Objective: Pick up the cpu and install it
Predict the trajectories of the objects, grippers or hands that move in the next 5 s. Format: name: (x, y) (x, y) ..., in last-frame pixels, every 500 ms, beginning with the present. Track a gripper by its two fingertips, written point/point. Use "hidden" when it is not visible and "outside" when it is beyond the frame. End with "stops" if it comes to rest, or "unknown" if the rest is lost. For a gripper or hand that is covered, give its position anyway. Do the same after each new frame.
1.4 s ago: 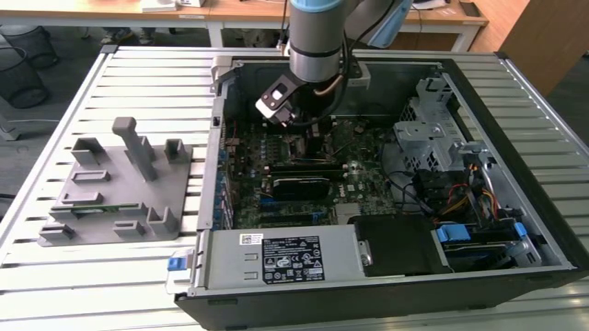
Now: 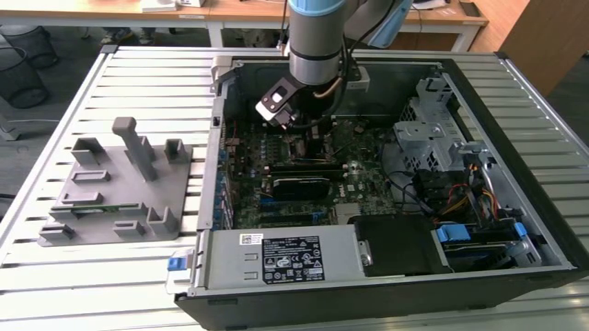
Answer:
gripper: (309, 163)/(306, 147) (309, 164)/(306, 147) (309, 164)/(306, 145) (309, 164)/(306, 145) (309, 164)/(306, 145) (309, 164)/(306, 145) (309, 163)/(306, 144) (309, 162)/(306, 143) (309, 158)/(307, 146) (308, 152)/(308, 148) (308, 150)/(308, 149)

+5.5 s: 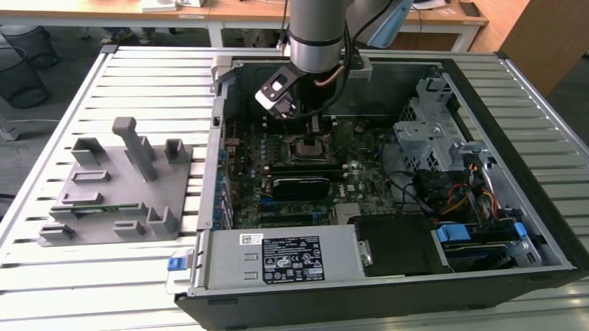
gripper: (308, 149)/(308, 149) (308, 149)/(308, 148) (308, 148)/(308, 148) (308, 148)/(308, 147) (308, 147)/(308, 147) (308, 146)/(308, 146) (309, 144)/(309, 143) (309, 141)/(309, 141) (310, 137)/(310, 137) stops

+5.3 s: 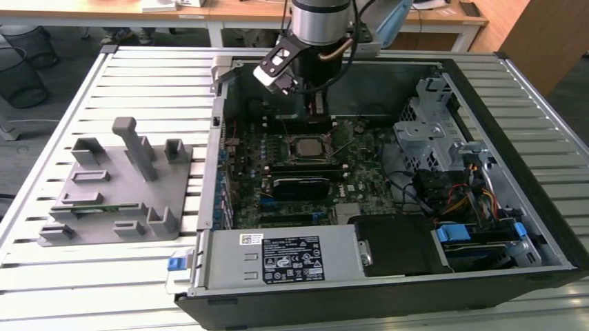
gripper: (311, 135)/(311, 134) (312, 131)/(311, 130) (312, 129)/(312, 128) (314, 130)/(314, 130) (318, 130)/(318, 130) (321, 130)/(321, 130) (323, 130)/(323, 130) (324, 130)/(324, 130) stops

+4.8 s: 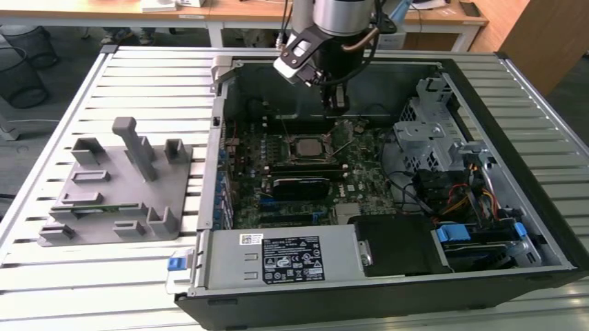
gripper: (328, 130)/(328, 130) (331, 130)/(331, 130) (334, 130)/(334, 130) (335, 130)/(335, 130) (335, 128)/(335, 128) (338, 128)/(338, 128) (342, 129)/(342, 128) (343, 129)/(343, 129) (345, 131)/(345, 131) (348, 131)/(348, 131) (352, 130)/(352, 130)

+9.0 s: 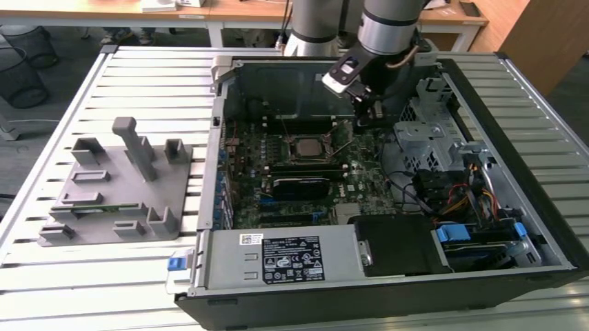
gripper: (357, 137)/(357, 136) (354, 137)/(354, 136) (353, 137)/(353, 137) (352, 137)/(352, 137) (351, 137)/(351, 137) (349, 137)/(349, 137) (347, 137)/(347, 137) (345, 137)/(345, 137) stops

